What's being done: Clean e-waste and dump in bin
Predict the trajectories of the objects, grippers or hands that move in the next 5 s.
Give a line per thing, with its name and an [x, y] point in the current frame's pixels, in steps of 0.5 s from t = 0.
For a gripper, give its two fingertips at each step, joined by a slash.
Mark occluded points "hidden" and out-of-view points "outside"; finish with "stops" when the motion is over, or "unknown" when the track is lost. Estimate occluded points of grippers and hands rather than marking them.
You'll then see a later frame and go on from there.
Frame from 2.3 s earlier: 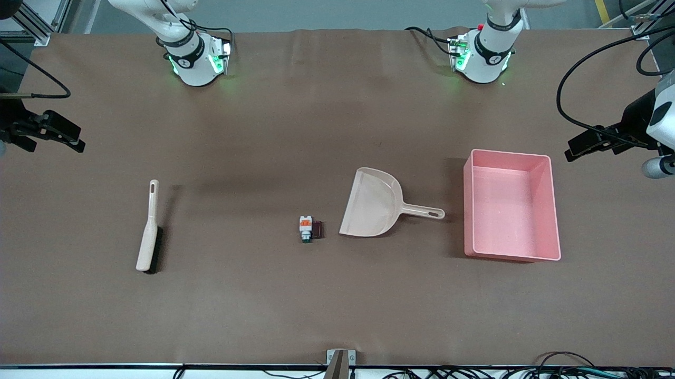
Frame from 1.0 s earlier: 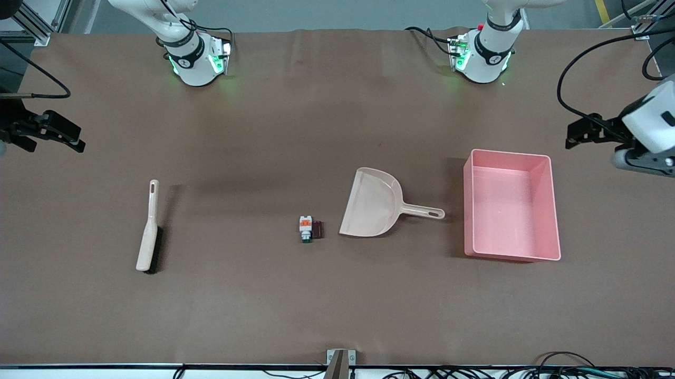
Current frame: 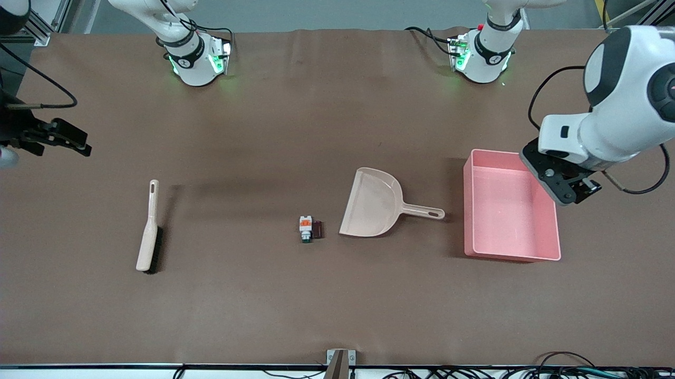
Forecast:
hand brush with black bristles: [150, 232] [150, 232] [150, 232] [150, 232] [150, 232] [150, 232] [150, 231] [151, 230] [148, 231] [174, 225] [191, 222]
robot's left gripper: [533, 162]/[559, 194] [507, 178]/[526, 210] [478, 180]/[493, 209] [466, 181]/[480, 209] [465, 180]/[475, 207] [469, 191]/[473, 218] [460, 207]/[463, 235] [449, 206]/[451, 234] [440, 205]/[442, 232] [429, 201]/[430, 227] [421, 199]/[421, 225]
robot's right gripper: [44, 152]/[88, 152] [84, 174]/[122, 174] [110, 182]/[143, 183] [129, 194]/[158, 195] [139, 204]/[166, 206] [137, 207]/[163, 207] [148, 205]/[159, 206] [149, 204]/[156, 204] [144, 204]/[152, 203] [168, 197]/[177, 196] [190, 193]/[198, 192]

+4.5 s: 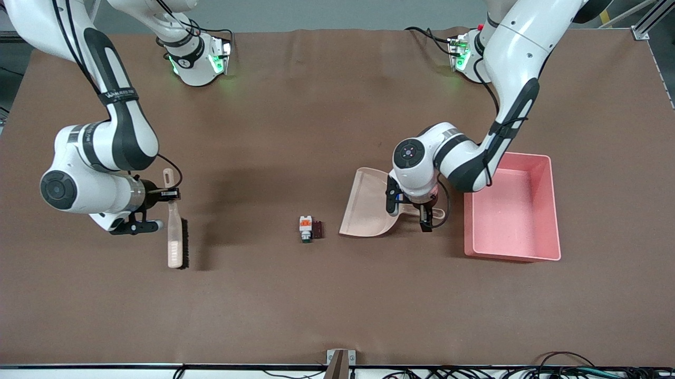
hand brush with black bristles: [175, 224] [192, 222] [212, 219] [226, 220] [237, 222] [248, 223] [255, 223] [263, 222] [273, 220] [285, 217] [297, 213]
robot's left gripper: [429, 201]/[430, 227] [422, 200]/[421, 225] [417, 200]/[416, 224] [411, 198]/[410, 221] [410, 200]/[409, 222] [404, 197]/[403, 217] [404, 199]/[403, 216] stops
robot's right gripper: [169, 197]/[177, 196] [190, 193]/[198, 192] [209, 192]/[217, 191] [229, 193]/[236, 193] [235, 196]/[243, 196] [247, 196]/[254, 197] [256, 195]/[264, 196] [263, 197]/[270, 198] [273, 193]/[281, 193] [289, 187]/[296, 187] [297, 186]/[305, 186]

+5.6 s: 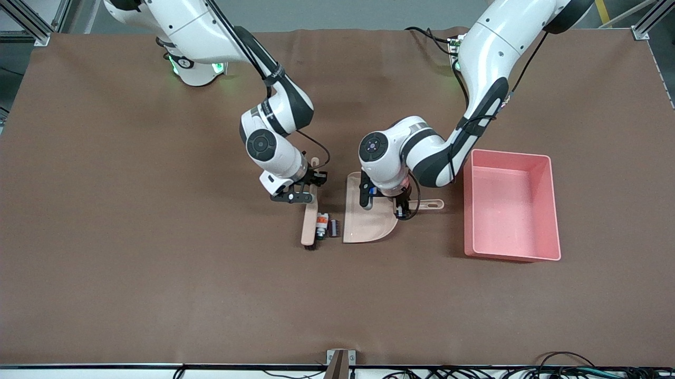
hand brush with black bristles: [311, 210] [329, 207] [346, 205] [301, 235] [241, 263] [180, 272] [148, 264] [148, 251] [148, 247] [152, 245] [154, 244]
beige dustpan: [380, 207] [380, 207] [380, 207] [381, 208] [379, 210] [377, 217] [378, 225] [394, 233] [452, 234] [482, 214] [511, 202]
white and green push-button switch: [322, 225] [342, 224] [363, 223] [365, 224] [364, 226] [362, 234] [367, 244] [386, 253] [450, 255] [482, 230] [514, 217]
dark brown capacitor: [333, 228] [355, 228] [376, 228] [378, 228] [378, 231] [376, 237] [383, 248] [404, 257] [468, 258] [496, 237] [525, 224]
robot's left gripper: [407, 203]/[407, 213] [408, 203]/[408, 212] [408, 203]/[409, 212] [409, 203]/[409, 212] [408, 203]/[409, 212] [404, 206]/[405, 216] [404, 214]/[407, 224] [421, 218]/[425, 228] [482, 220]/[489, 231] [526, 197]/[532, 208] [542, 181]/[547, 192]
robot's right gripper: [311, 183]/[318, 183] [341, 180]/[348, 180] [348, 178]/[355, 178] [302, 208]/[310, 209] [246, 232]/[255, 233] [176, 245]/[184, 246] [145, 235]/[153, 236] [149, 223]/[156, 223] [151, 219]/[158, 220] [149, 219]/[162, 220] [142, 225]/[161, 226]

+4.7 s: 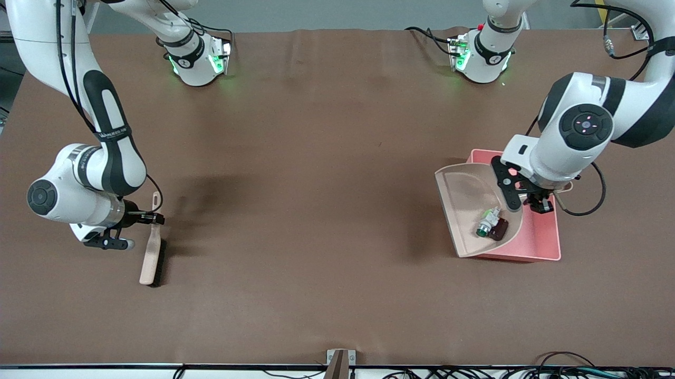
beige dustpan: [487, 206] [522, 201] [557, 195] [562, 190] [560, 186] [565, 183] [564, 179] [560, 177] [559, 178] [558, 185] [556, 191]
white and green push-button switch: [488, 221] [525, 215] [562, 209] [565, 204] [558, 202] [556, 200] [534, 202] [502, 213] [483, 224] stops
dark brown capacitor: [500, 228] [537, 222] [573, 215] [575, 211] [569, 208] [567, 207] [551, 208] [523, 211] [501, 214] stops
robot's left gripper: [522, 192]/[527, 203] [561, 177]/[566, 189] [596, 176]/[602, 187] [599, 173]/[605, 184] [596, 173]/[600, 184] [602, 171]/[606, 182] [609, 168]/[611, 180] [593, 164]/[595, 176] [597, 165]/[598, 177] [620, 165]/[623, 178] [620, 168]/[625, 181]
robot's right gripper: [148, 220]/[162, 221] [137, 228]/[159, 229] [109, 227]/[141, 226] [77, 203]/[114, 200] [41, 165]/[82, 161] [30, 136]/[76, 136] [8, 135]/[52, 138] [17, 139]/[61, 141] stops

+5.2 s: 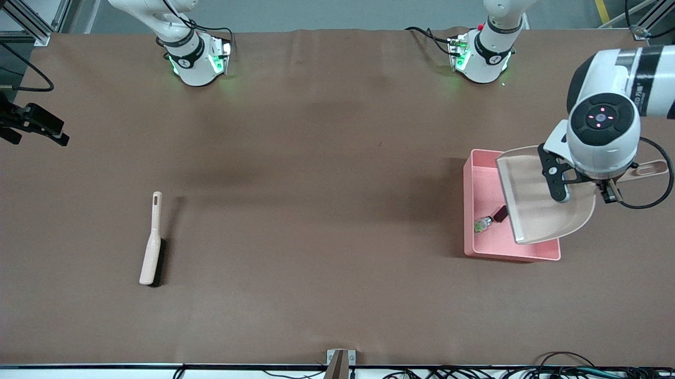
beige dustpan: [556, 194] [480, 208] [418, 214] [392, 211] [379, 203] [371, 199] stops
robot's left gripper: [601, 175]/[606, 188] [508, 197]/[512, 208] [443, 201]/[446, 212] [426, 207]/[427, 218] [409, 199]/[408, 209] [401, 195]/[400, 205] [398, 194]/[398, 204] [396, 192]/[397, 205] [398, 187]/[400, 213] [413, 185]/[422, 213] [466, 182]/[498, 205]

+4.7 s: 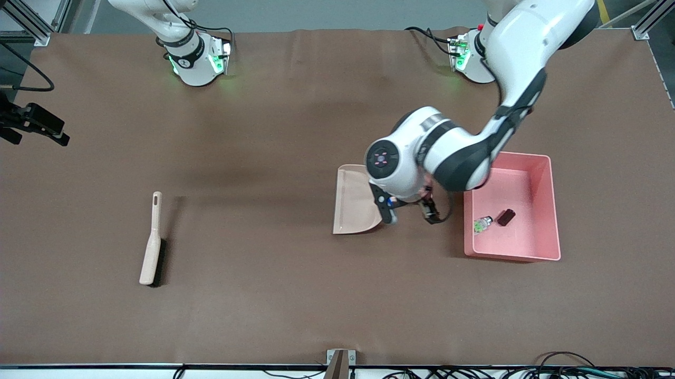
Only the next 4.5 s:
robot's left gripper: [424, 186]/[438, 215] [471, 172]/[510, 188] [539, 169]/[587, 162] [614, 154]/[663, 137] outside [643, 164]/outside [598, 162]/[646, 161] [582, 162]/[630, 160] stops

